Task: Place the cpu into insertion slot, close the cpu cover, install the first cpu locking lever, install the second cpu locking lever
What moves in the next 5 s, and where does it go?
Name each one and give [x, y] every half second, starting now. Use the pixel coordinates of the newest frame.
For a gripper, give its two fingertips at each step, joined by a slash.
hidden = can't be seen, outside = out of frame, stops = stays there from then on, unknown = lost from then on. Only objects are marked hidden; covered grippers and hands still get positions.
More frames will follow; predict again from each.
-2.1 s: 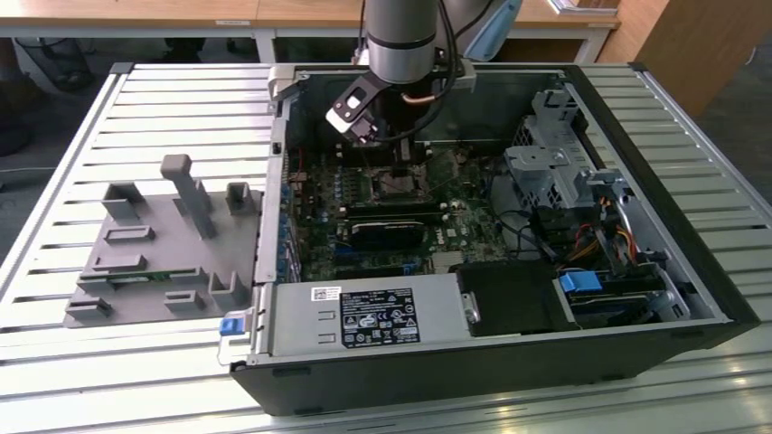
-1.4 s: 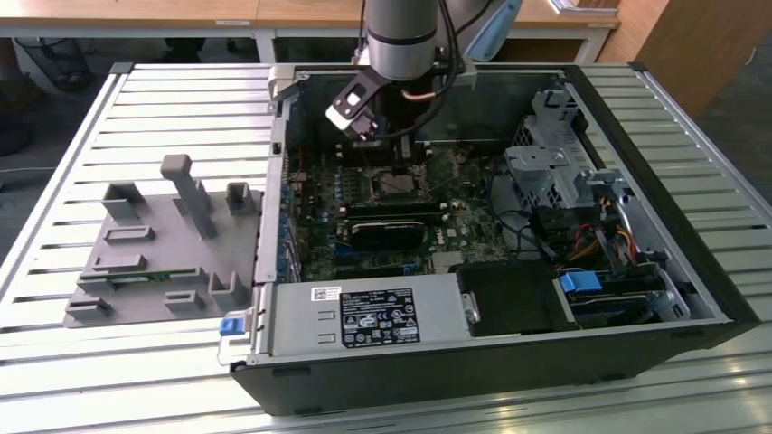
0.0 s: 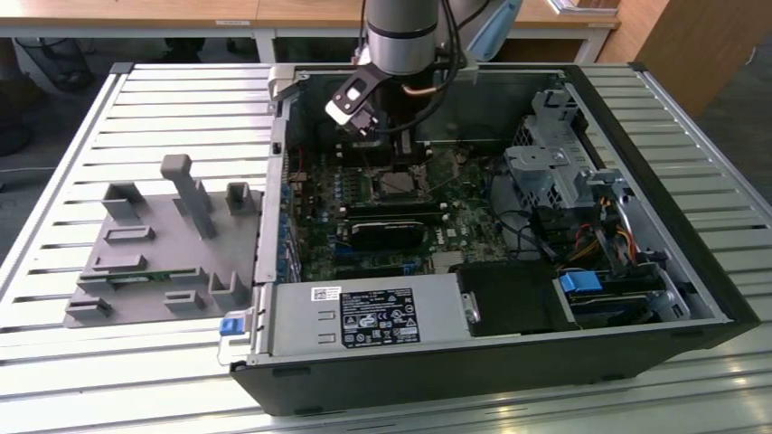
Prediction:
gripper: [401, 173]/[401, 172] [401, 171]/[401, 170] [402, 167]/[402, 166] [403, 161]/[402, 161] [403, 158]/[403, 158] [403, 161]/[403, 160] [404, 163]/[404, 162] [408, 162]/[408, 161] [408, 157]/[408, 156] [410, 155]/[409, 155] [420, 155]/[420, 154]

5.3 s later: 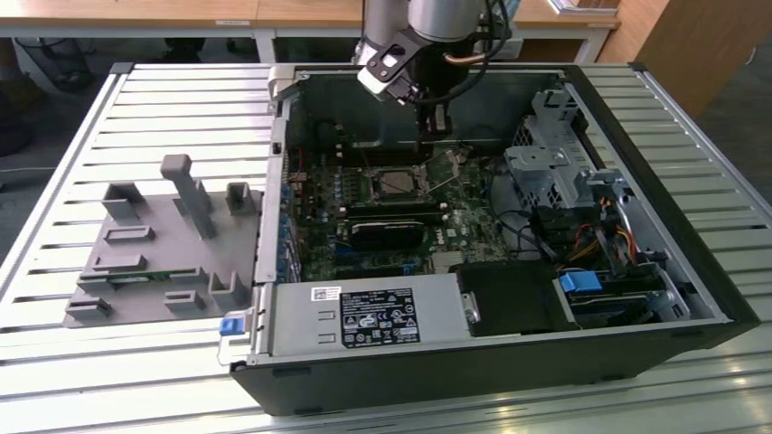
gripper: [425, 155]/[425, 154] [429, 155]/[429, 155] [433, 156]/[432, 155] [437, 157]/[437, 156] [443, 157]/[443, 156] [447, 157]/[447, 156] [451, 157]/[451, 157] [455, 157]/[454, 157] [458, 158]/[458, 157] stops

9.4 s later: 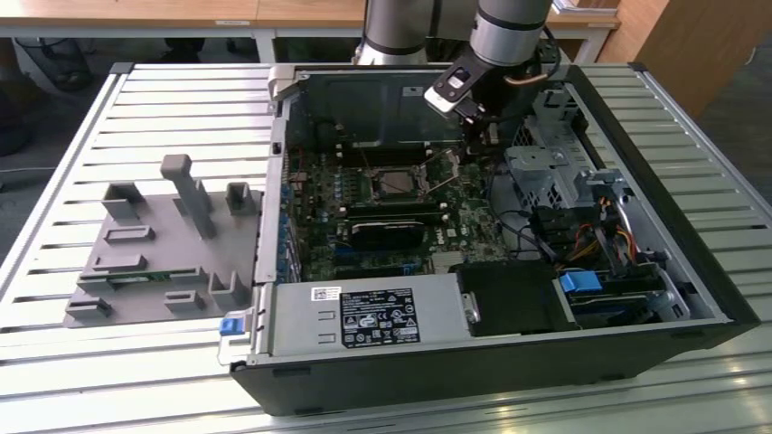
gripper: [468, 164]/[467, 164] [467, 164]/[467, 164] [467, 164]/[466, 163] [465, 163]/[465, 162] [462, 162]/[462, 161] [460, 162]/[460, 162] [459, 162]/[459, 162] [457, 163]/[457, 162] [455, 163]/[455, 162] stops

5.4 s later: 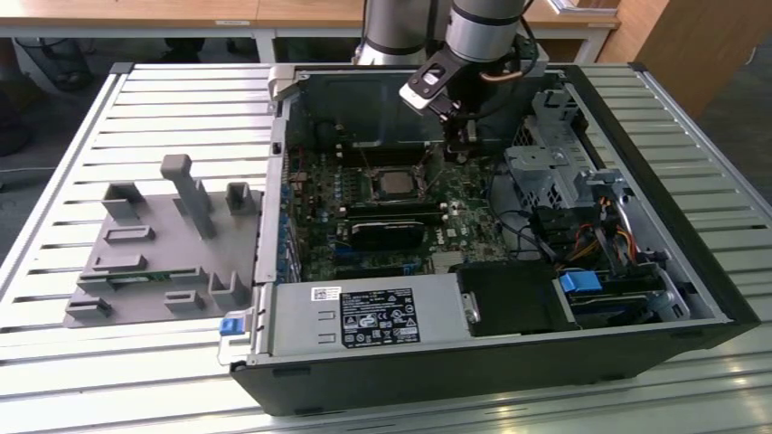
metal CPU socket cover: [431, 165] [430, 165] [428, 164] [426, 164] [424, 163] [422, 163] [419, 163] [410, 170] [397, 182] stops
gripper: [449, 163]/[449, 162] [447, 163]/[446, 162] [444, 163]/[444, 162] [442, 163]/[442, 162] [439, 163]/[439, 162] [436, 163]/[436, 162] [433, 163]/[432, 163] [430, 164]/[429, 163] [426, 164]/[426, 163] stops

